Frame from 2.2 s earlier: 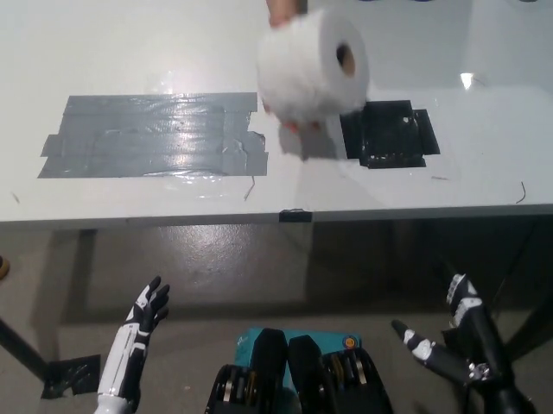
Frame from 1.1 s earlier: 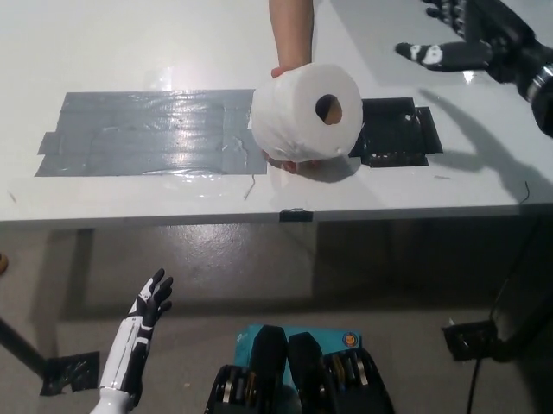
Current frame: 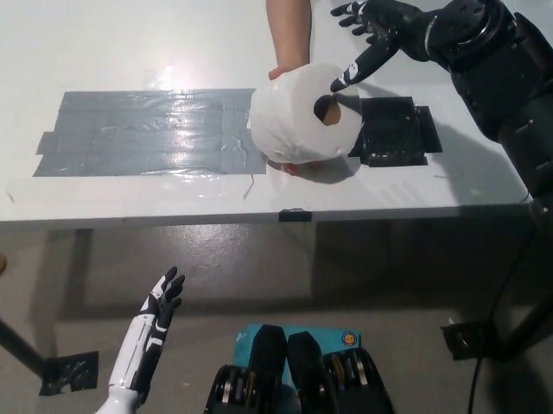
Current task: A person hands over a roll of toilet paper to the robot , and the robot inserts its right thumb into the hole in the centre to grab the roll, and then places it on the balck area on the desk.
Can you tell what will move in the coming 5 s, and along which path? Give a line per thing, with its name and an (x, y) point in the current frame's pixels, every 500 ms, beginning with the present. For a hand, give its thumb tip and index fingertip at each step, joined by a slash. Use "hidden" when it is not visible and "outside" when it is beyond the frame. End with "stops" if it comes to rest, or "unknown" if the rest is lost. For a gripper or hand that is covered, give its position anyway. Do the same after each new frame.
white toilet paper roll: (306, 114) (304, 113) (305, 113) (302, 114) (307, 112) (319, 108) (317, 111) (313, 113) (314, 111) (332, 86) (370, 52)
left robot hand: (178, 299)/(175, 267) (179, 301)/(176, 268) (181, 301)/(179, 269) (183, 302)/(181, 270) (184, 303)/(182, 271) (185, 303)/(183, 271) (186, 303)/(185, 272) (190, 302)/(187, 266) (194, 299)/(190, 258) (198, 286)/(192, 244) (195, 281)/(192, 241)
right robot hand: (333, 88)/(332, 12) (338, 103)/(333, 28) (326, 109)/(318, 37) (316, 114)/(312, 44) (323, 113)/(321, 47) (338, 109)/(331, 45) (329, 110)/(318, 48) (324, 110)/(313, 55) (330, 108)/(323, 61) (355, 92)/(357, 53) (389, 69)/(399, 36)
human hand: (270, 79)/(269, 159) (266, 80)/(270, 159) (267, 82)/(272, 160) (264, 84)/(272, 162) (267, 84)/(275, 162) (278, 81)/(282, 161) (278, 84)/(281, 164) (276, 85)/(280, 164) (276, 85)/(281, 160) (272, 63)/(269, 129) outside

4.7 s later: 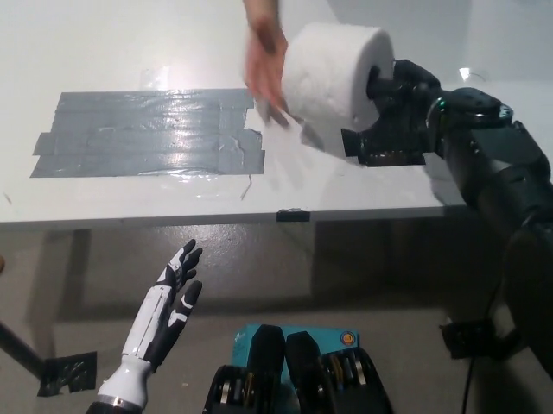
white toilet paper roll: (338, 76) (391, 35) (434, 39) (429, 77) (423, 103) (413, 108) (397, 102) stops
left robot hand: (198, 282)/(193, 241) (194, 280)/(191, 241) (191, 281)/(189, 241) (193, 282)/(189, 241) (195, 283)/(189, 241) (197, 284)/(189, 241) (196, 283)/(189, 241) (194, 273)/(191, 232) (197, 252)/(197, 212) (199, 245)/(200, 209) (202, 244)/(201, 209)
right robot hand: (365, 86)/(370, 50) (405, 58)/(418, 26) (461, 49)/(467, 21) (454, 79)/(461, 47) (444, 102)/(454, 66) (428, 112)/(441, 69) (412, 73)/(425, 26) outside (415, 38)/(475, 0) (393, 161)/(430, 71) (378, 251)/(422, 134)

